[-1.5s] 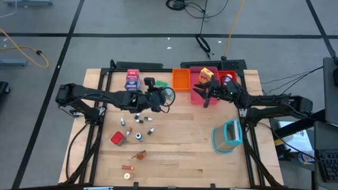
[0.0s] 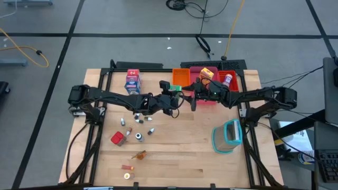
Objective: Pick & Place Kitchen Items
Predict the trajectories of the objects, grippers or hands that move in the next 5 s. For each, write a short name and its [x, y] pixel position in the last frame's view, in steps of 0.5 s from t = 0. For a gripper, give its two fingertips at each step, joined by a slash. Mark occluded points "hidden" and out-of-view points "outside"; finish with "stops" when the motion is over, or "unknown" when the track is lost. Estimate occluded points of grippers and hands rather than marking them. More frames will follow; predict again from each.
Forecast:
green carton: [176, 93] [177, 93] [178, 93] [187, 87] [197, 81] [201, 80] [205, 79] [206, 81] [207, 83] [208, 82] [208, 80]
yellow popcorn box: [206, 76] [206, 76] [206, 76] [206, 76] [206, 76] [209, 74] [211, 72] stops
robot's left gripper: [177, 92]/[177, 92] [179, 93]/[179, 93] [174, 87]/[174, 88] [169, 87]/[169, 88] [166, 95]/[166, 96] [165, 99]/[166, 100] stops
robot's right gripper: [179, 95]/[180, 89] [179, 93]/[180, 90] [180, 91]/[180, 90] [188, 83]/[188, 83] [200, 78]/[200, 78] [207, 76]/[207, 76] [208, 77]/[208, 77] [206, 80]/[208, 78] [205, 81]/[210, 77] [205, 81]/[210, 76] [208, 83]/[213, 78]

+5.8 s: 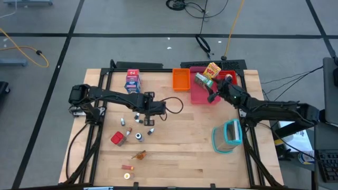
small olive dropper bottle: [148, 119] hidden hidden hidden hidden hidden [173, 98] [176, 93] stops
robot's left gripper: [153, 109]/[153, 110] [150, 119]/[149, 120] [147, 117]/[147, 121] [147, 115]/[146, 121] [146, 117]/[146, 119] [152, 113]/[152, 114] [174, 98]/[174, 99] [177, 93]/[177, 94] stops
robot's right gripper: [205, 84]/[211, 78] [203, 87]/[209, 81] [203, 87]/[208, 81] [203, 87]/[208, 81] [203, 87]/[208, 81] [202, 88]/[207, 81] [198, 91]/[200, 84] [183, 95]/[184, 88] [177, 96]/[178, 89] stops

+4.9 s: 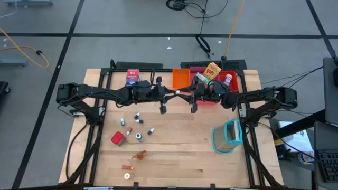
small olive dropper bottle: [177, 93] [177, 93] [179, 87] [180, 82] [179, 75] [181, 72] hidden hidden hidden hidden hidden
robot's left gripper: [177, 93]/[178, 95] [177, 93]/[178, 95] [174, 89]/[175, 92] [169, 88]/[171, 93] [160, 94]/[161, 99] [156, 98]/[157, 102] [152, 98]/[154, 103] [144, 106]/[146, 111] [140, 126]/[140, 131] [140, 131]/[140, 136] [139, 131]/[140, 137]
robot's right gripper: [177, 94]/[178, 90] [177, 93]/[178, 91] [179, 85]/[179, 84] [181, 79]/[181, 77] [177, 73]/[177, 72] [180, 71]/[180, 70] [179, 72]/[182, 69] [178, 74]/[181, 70] [176, 76]/[179, 72] stops

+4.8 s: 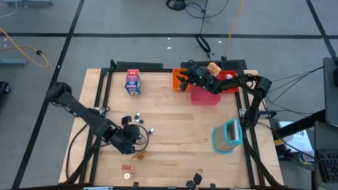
dark bottle with white cap: [141, 138] [141, 138] [141, 136] [140, 134] [140, 132] [139, 130] hidden hidden hidden hidden [157, 103]
robot's left gripper: [140, 132]/[141, 137] [139, 130]/[141, 138] [139, 132]/[140, 138] [140, 133]/[140, 133] [140, 120]/[140, 121] [137, 122]/[137, 125] [137, 123]/[135, 130] [137, 124]/[133, 129] [136, 124]/[135, 127] [144, 115]/[143, 118] [160, 99]/[160, 102]
robot's right gripper: [176, 76]/[179, 72] [176, 76]/[179, 73] [176, 77]/[178, 73] [176, 77]/[178, 73] [176, 77]/[178, 73] [174, 79]/[177, 76] [174, 79]/[177, 76] [174, 79]/[177, 76] [174, 80]/[177, 76] [174, 80]/[177, 76] [170, 89]/[170, 85]

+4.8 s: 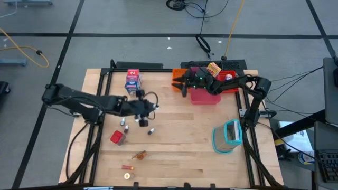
dark bottle with white cap: [155, 107] [159, 97] [164, 94] [168, 93] [172, 86] [177, 77] [181, 70] [184, 71] [185, 71] [184, 71] [182, 73]
robot's left gripper: [156, 104]/[156, 108] [161, 93]/[162, 96] [166, 92]/[167, 95] [170, 92]/[171, 94] [168, 90]/[170, 97] [159, 95]/[161, 101] [159, 98]/[161, 105] [159, 98]/[161, 105] [158, 99]/[160, 105] [145, 105]/[148, 111] [137, 109]/[141, 114]
robot's right gripper: [171, 84]/[172, 80] [169, 97]/[168, 92] [167, 96]/[167, 90] [165, 94]/[165, 89] [165, 93]/[165, 89] [170, 79]/[171, 75] [178, 66]/[180, 64] [177, 67]/[178, 65] [176, 68]/[180, 63] [176, 66]/[180, 61] [176, 73]/[179, 67]

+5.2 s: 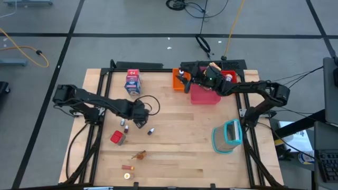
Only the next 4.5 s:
small dark blue dropper bottle: hidden hidden hidden hidden hidden hidden hidden [161, 104] [164, 101] [169, 95]
robot's left gripper: [133, 111]/[137, 116] [134, 114]/[138, 119] [137, 114]/[139, 116] [140, 111]/[141, 113] [139, 109]/[139, 116] [139, 110]/[138, 115] [139, 113]/[139, 114] [154, 107]/[154, 108] [168, 96]/[169, 98] [171, 91]/[172, 93]
robot's right gripper: [176, 75]/[179, 69] [176, 76]/[179, 69] [176, 76]/[179, 69] [176, 76]/[179, 69] [176, 76]/[179, 70] [176, 77]/[179, 71] [176, 77]/[179, 71] [173, 86]/[175, 79] [171, 93]/[172, 87] [170, 95]/[171, 88]

